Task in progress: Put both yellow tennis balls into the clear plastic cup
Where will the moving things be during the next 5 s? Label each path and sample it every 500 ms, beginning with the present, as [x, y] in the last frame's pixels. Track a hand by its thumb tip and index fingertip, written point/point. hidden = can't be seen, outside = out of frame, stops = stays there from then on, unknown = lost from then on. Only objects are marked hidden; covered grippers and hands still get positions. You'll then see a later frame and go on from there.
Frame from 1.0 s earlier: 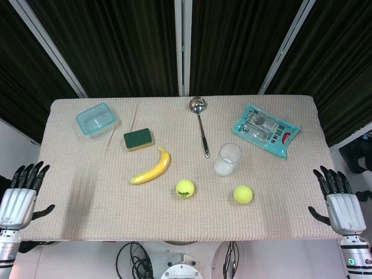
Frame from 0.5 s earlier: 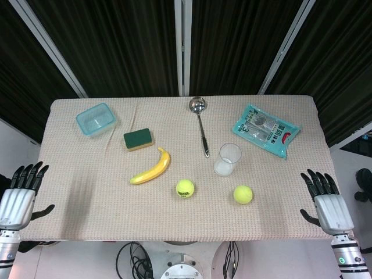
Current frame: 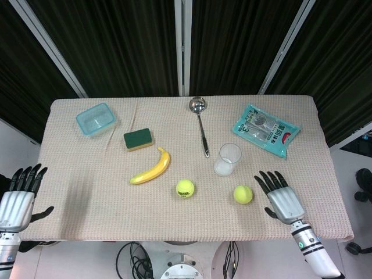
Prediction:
yellow tennis ball: [243, 195] [242, 195] [245, 182] [241, 160] [235, 153] [226, 164] stops
yellow tennis ball: [185, 188] [185, 188] [185, 188] [185, 188] [185, 188] [185, 188] [185, 188] [185, 188] [185, 188] [185, 169] [217, 152]
left robot hand: [53, 208]/[46, 169] [51, 209]/[44, 170] [50, 210]/[43, 170] [49, 210]/[41, 171] [49, 209]/[41, 170] [49, 209]/[42, 170] [48, 211]/[40, 171] [46, 211]/[38, 172] [44, 211]/[35, 172] [43, 211]/[34, 171] [46, 211]/[37, 171]
right robot hand: [266, 209]/[255, 177] [247, 205]/[238, 184] [245, 192]/[239, 172] [240, 170]/[235, 149] [234, 163]/[228, 142] [233, 164]/[224, 131] [206, 190]/[184, 166] [197, 197]/[176, 174] [192, 198]/[174, 179] [191, 179]/[177, 161] [221, 162]/[211, 142]

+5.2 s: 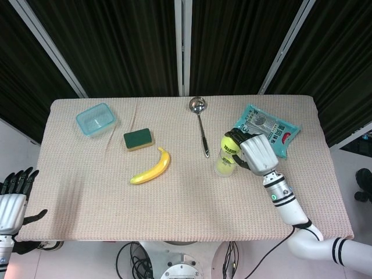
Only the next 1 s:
yellow tennis ball: [231, 145] [229, 151] [229, 157]
right robot hand: [234, 156]/[226, 134] [234, 160]/[224, 131] [257, 165]/[252, 131]

